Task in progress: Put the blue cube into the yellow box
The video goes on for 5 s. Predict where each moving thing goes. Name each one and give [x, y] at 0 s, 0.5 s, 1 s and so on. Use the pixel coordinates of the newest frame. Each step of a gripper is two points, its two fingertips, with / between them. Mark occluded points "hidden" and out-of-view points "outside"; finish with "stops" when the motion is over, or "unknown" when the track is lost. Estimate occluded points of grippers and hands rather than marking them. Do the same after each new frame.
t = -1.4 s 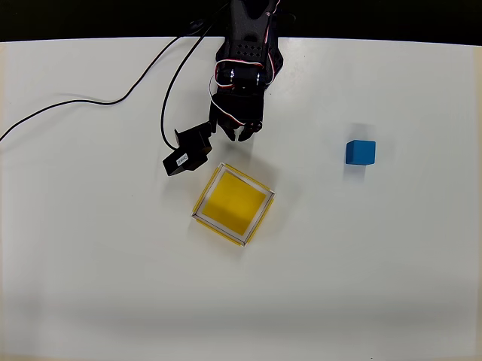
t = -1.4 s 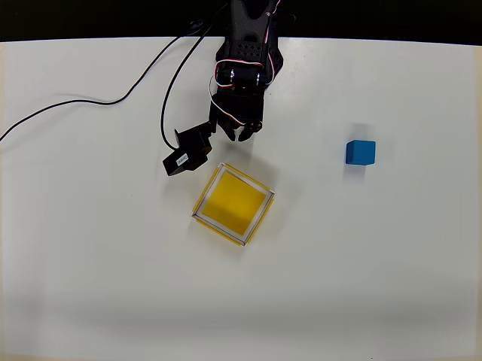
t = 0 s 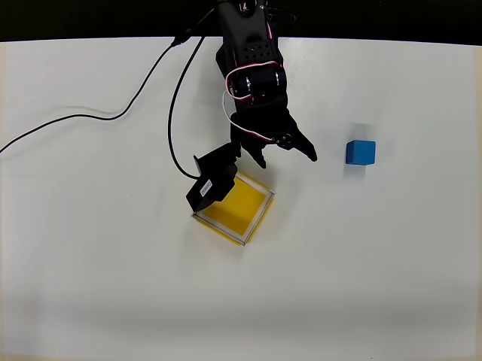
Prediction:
blue cube: [360, 152] [360, 152] [360, 152] hidden hidden hidden hidden hidden [331, 197] [266, 217] [231, 222]
gripper: [265, 167]/[309, 166] [317, 189]/[362, 185] [331, 170]/[375, 178] [335, 159]/[379, 166] [337, 154]/[378, 159] [347, 154]/[386, 159] [350, 155]/[370, 157] [347, 160]/[366, 160] [330, 193]/[351, 192] [253, 219]/[276, 221] [217, 221]/[239, 226]

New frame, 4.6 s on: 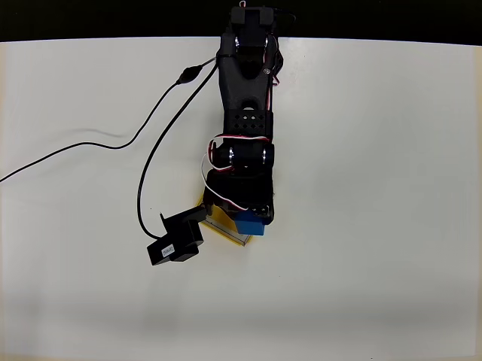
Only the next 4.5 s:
blue cube: [250, 222] [227, 223] [225, 213] [227, 207] stops
gripper: [238, 220]/[261, 223] [216, 219]/[237, 225] [214, 209]/[234, 215] [217, 203]/[236, 209] [218, 200]/[245, 210] [226, 202]/[243, 206] [231, 168]/[233, 168] [237, 147]/[237, 147] [237, 138]/[237, 138] [236, 138]/[236, 138]

